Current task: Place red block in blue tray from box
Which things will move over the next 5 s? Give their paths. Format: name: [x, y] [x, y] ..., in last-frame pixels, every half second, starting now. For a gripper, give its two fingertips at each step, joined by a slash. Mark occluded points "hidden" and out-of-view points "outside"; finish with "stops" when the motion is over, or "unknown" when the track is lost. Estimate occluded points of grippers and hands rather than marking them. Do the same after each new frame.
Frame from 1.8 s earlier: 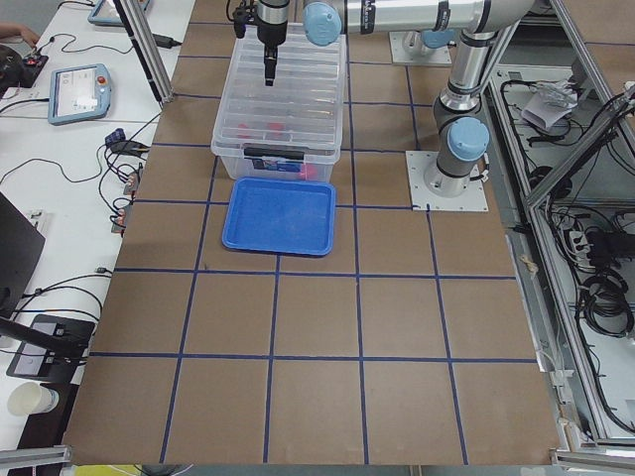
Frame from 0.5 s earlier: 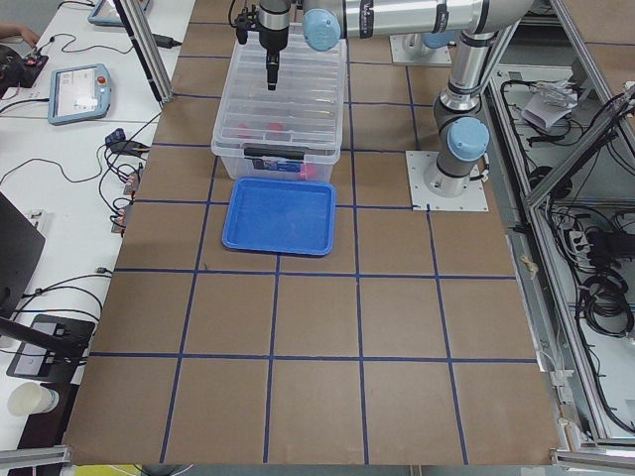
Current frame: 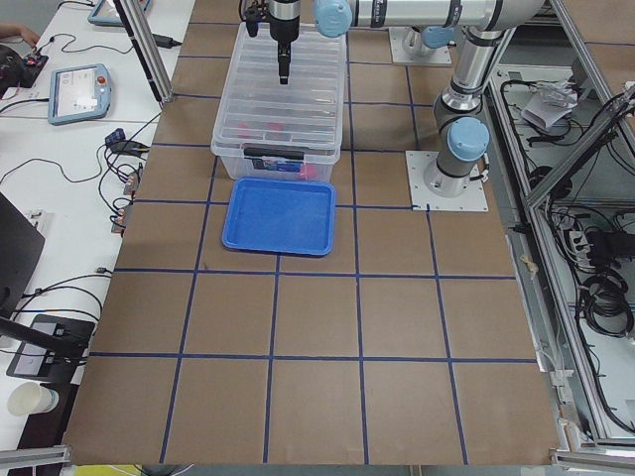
clear plastic box lid: [284, 87] [285, 77] [287, 64] [289, 50] stops
robot gripper: [284, 84]/[284, 78] [286, 85]/[286, 80] [284, 90]/[284, 84] [282, 94]/[282, 89] [273, 121]/[274, 115] [269, 138]/[270, 132] [269, 147]/[269, 140] [271, 152]/[271, 146] [273, 156]/[273, 150] [274, 160]/[274, 154] [274, 154]/[273, 148]

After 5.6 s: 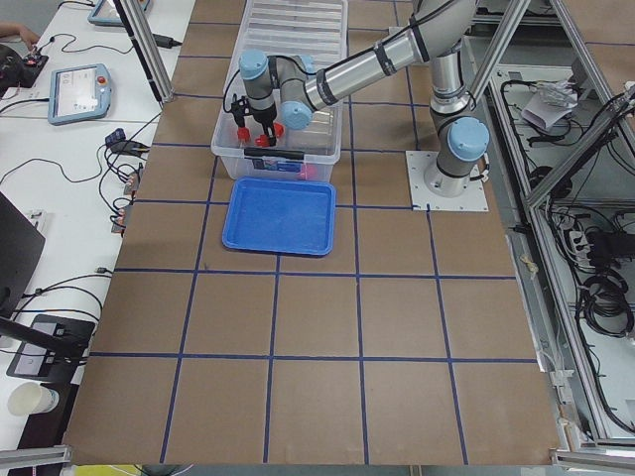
clear plastic box lid: [289, 50] [289, 50] [289, 50] [289, 50] [289, 50] [289, 50] [288, 53] [287, 66] [286, 74] [285, 81] [285, 85]
red block: [264, 141] [255, 147] [247, 154] [252, 178] [257, 201] [260, 216] stops
robot gripper: [272, 145]/[271, 139] [263, 152]/[262, 145] [255, 160]/[254, 153] [254, 182]/[254, 174] [253, 204]/[254, 196] [254, 190]/[254, 183] [264, 127]/[262, 120] [286, 81]/[286, 75] [288, 77]/[288, 71] stops

